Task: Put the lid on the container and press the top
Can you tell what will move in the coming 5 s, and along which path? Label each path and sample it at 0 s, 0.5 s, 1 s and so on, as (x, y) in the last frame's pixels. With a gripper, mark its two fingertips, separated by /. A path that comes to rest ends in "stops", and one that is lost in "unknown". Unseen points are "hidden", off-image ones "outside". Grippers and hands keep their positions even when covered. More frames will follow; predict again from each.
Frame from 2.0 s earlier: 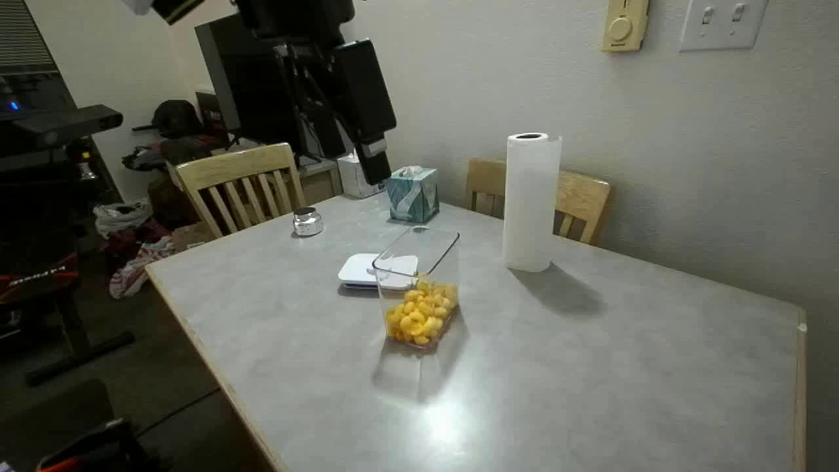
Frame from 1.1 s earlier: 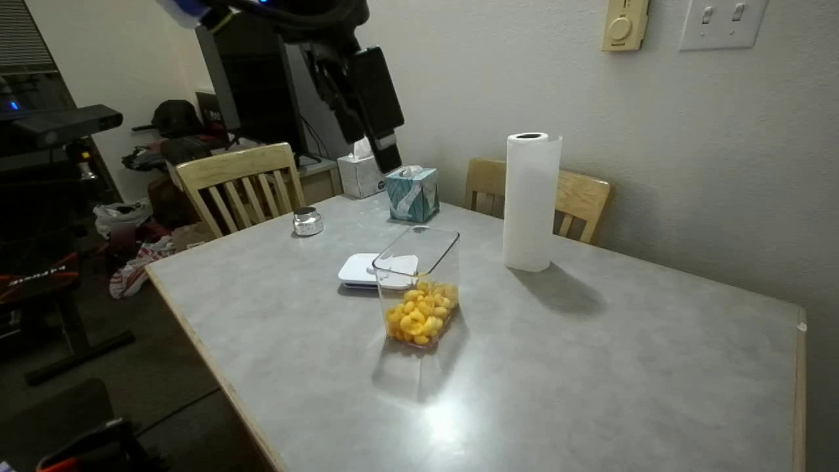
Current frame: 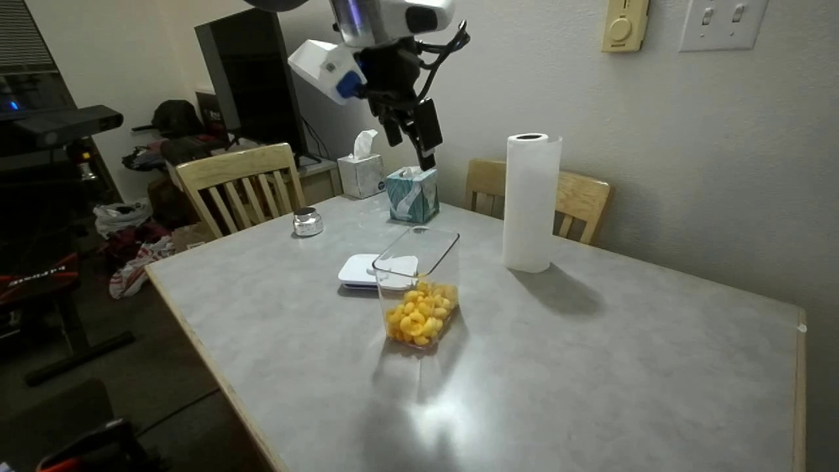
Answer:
gripper: (429, 166)/(398, 145) (418, 177)/(403, 152) (419, 175)/(409, 151) (392, 183)/(386, 159) (386, 207)/(386, 185) (392, 223)/(393, 201) (387, 242)/(388, 220) (381, 256)/(381, 234) (374, 263)/(377, 241) (368, 279)/(372, 257) (372, 277)/(374, 263)

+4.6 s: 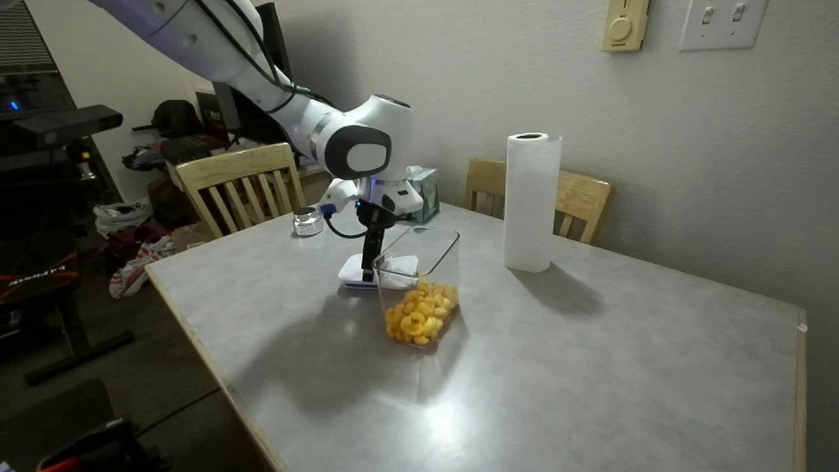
white container lid: (379, 271) (378, 271) (376, 269) (363, 265) (351, 261) (360, 259) (376, 259) (398, 246) (416, 227) (426, 219) (437, 231)
clear container with yellow snacks: (418, 288) (418, 288) (418, 288) (418, 288) (418, 288) (422, 288) (426, 288) (435, 290) (441, 293) stops
gripper: (368, 280)/(372, 258) (372, 276)/(375, 263) (373, 272)/(370, 259) (359, 269)/(348, 258) (355, 260)/(336, 252) (355, 260)/(336, 252) (373, 263)/(352, 257) (410, 241)/(388, 241) (423, 219)/(400, 221) (434, 211)/(410, 213) (448, 225)/(421, 228)

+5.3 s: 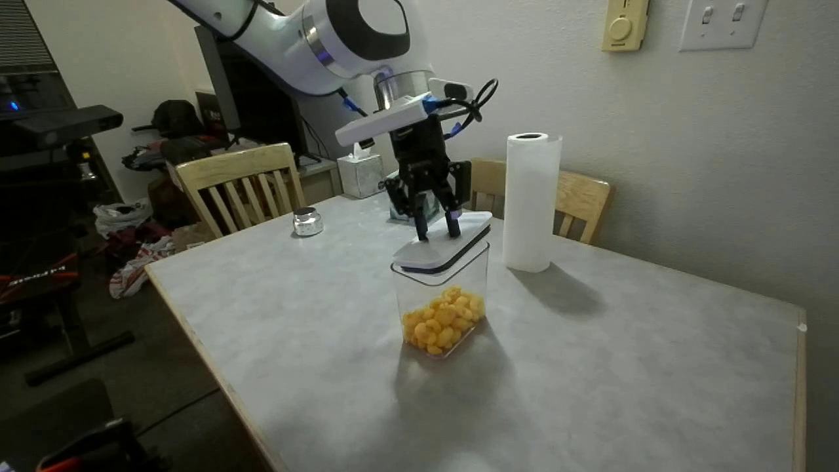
white container lid: (443, 241) (447, 244) (451, 246) (430, 260) stops
gripper: (454, 235)/(426, 239) (464, 239)/(436, 242) (463, 240)/(435, 241) (443, 256)/(415, 253) (445, 258)/(404, 253) (433, 234)/(387, 232) (420, 231)/(400, 230) (420, 247)/(420, 247) (428, 242)/(428, 242) (436, 235)/(436, 235) (434, 249)/(434, 249)

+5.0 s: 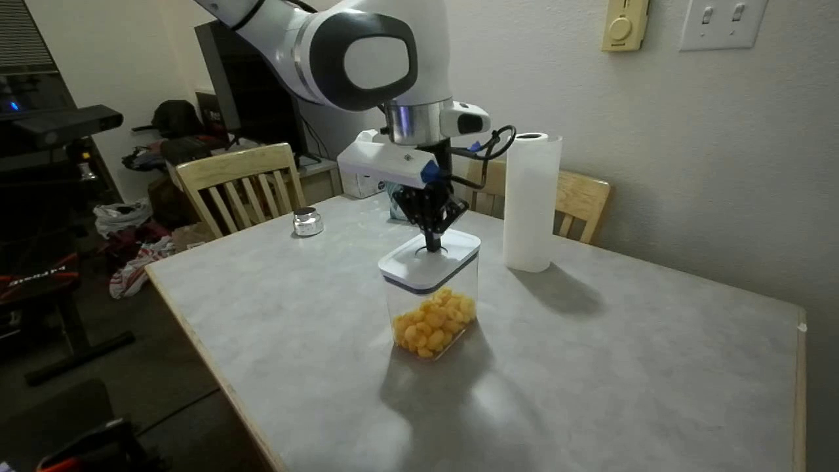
gripper: (434, 249)/(434, 249) (434, 238)/(433, 238) (430, 222)/(429, 222) (418, 253)/(418, 253) (415, 253)/(415, 253) (420, 230)/(420, 230) (428, 231)/(427, 231) (439, 253)/(439, 253) (436, 248)/(436, 248) (441, 254)/(441, 254) (445, 245)/(445, 245)

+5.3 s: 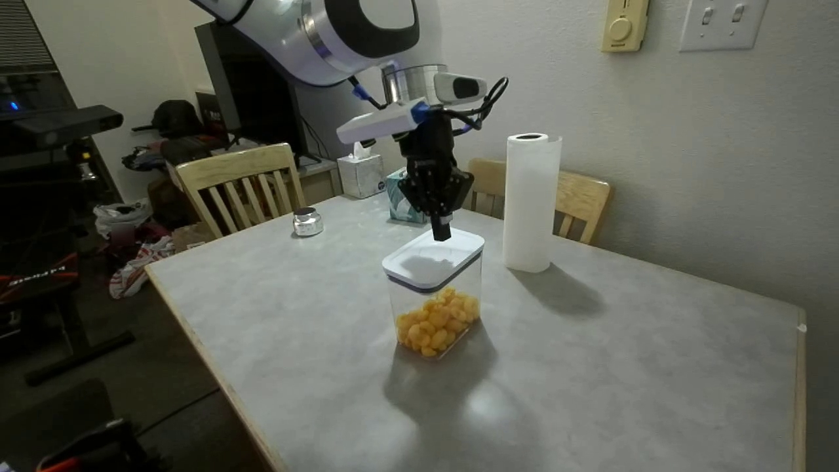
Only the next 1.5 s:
gripper: (445, 239)/(442, 239) (447, 231)/(420, 230) (439, 202)/(395, 203) (435, 195)/(390, 197)

